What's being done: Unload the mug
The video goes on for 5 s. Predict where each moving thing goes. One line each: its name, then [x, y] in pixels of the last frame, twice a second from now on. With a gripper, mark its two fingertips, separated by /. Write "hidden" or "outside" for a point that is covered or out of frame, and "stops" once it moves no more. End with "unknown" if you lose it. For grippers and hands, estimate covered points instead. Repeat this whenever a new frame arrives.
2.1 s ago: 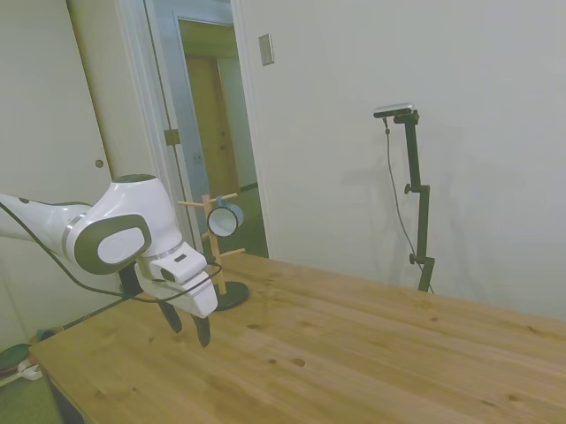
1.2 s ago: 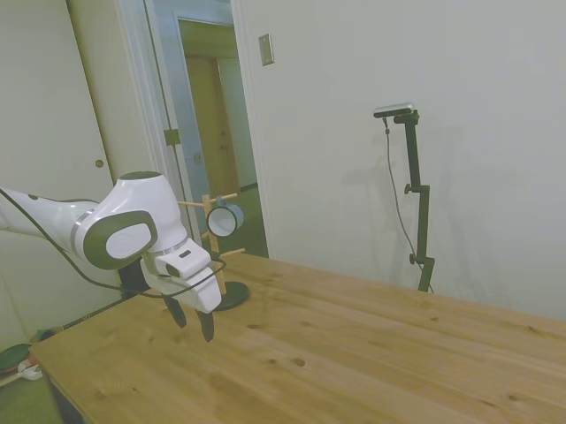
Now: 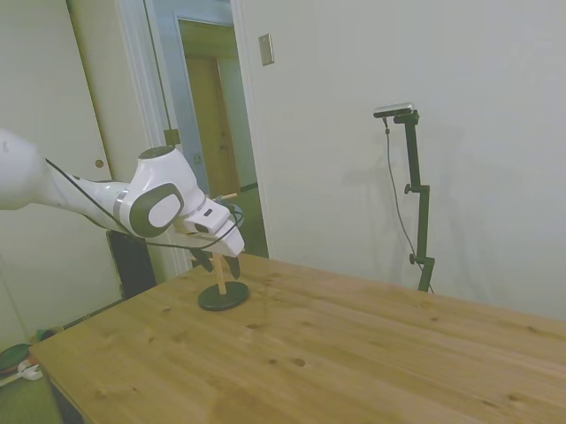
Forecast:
gripper: [237, 277]/[213, 270] [237, 250]/[211, 247] [240, 231]/[214, 230] [244, 226]/[218, 225] [243, 221]/[216, 220] [257, 219]/[229, 219] [257, 218]/[230, 219] [258, 217]/[230, 218] [258, 216]/[231, 217] [251, 216]/[235, 217] [242, 215]/[237, 216]

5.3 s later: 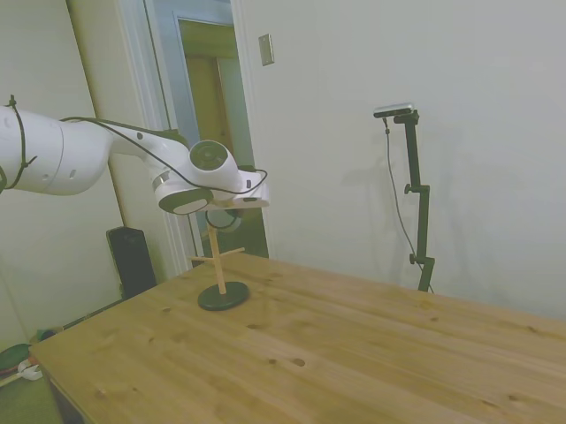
blue mug: [224, 213] [226, 208] [234, 204] [240, 200] [236, 208] [229, 229] [227, 242] [227, 253] [227, 264] [230, 282] [250, 301]
gripper: [239, 216]/[239, 216] [240, 209]/[240, 209] [249, 208]/[249, 208] [259, 199]/[259, 199] [255, 204]/[255, 204] [247, 231]/[247, 231] [244, 246]/[244, 246] [256, 255]/[256, 255] [252, 264]/[252, 264] [248, 291]/[248, 291] [268, 306]/[268, 306]

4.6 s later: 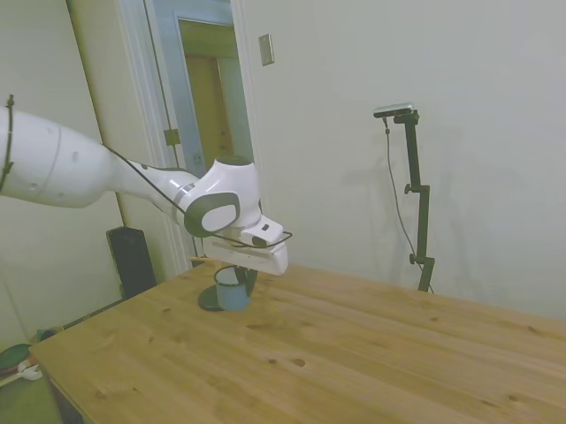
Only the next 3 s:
blue mug: [232, 288] [255, 305] [263, 318] stops
gripper: [253, 295]/[253, 295] [270, 309]/[270, 309] [278, 326]/[278, 326] [279, 327]/[279, 327] [281, 329]/[276, 328] [287, 326]/[266, 321] [286, 312]/[257, 306]

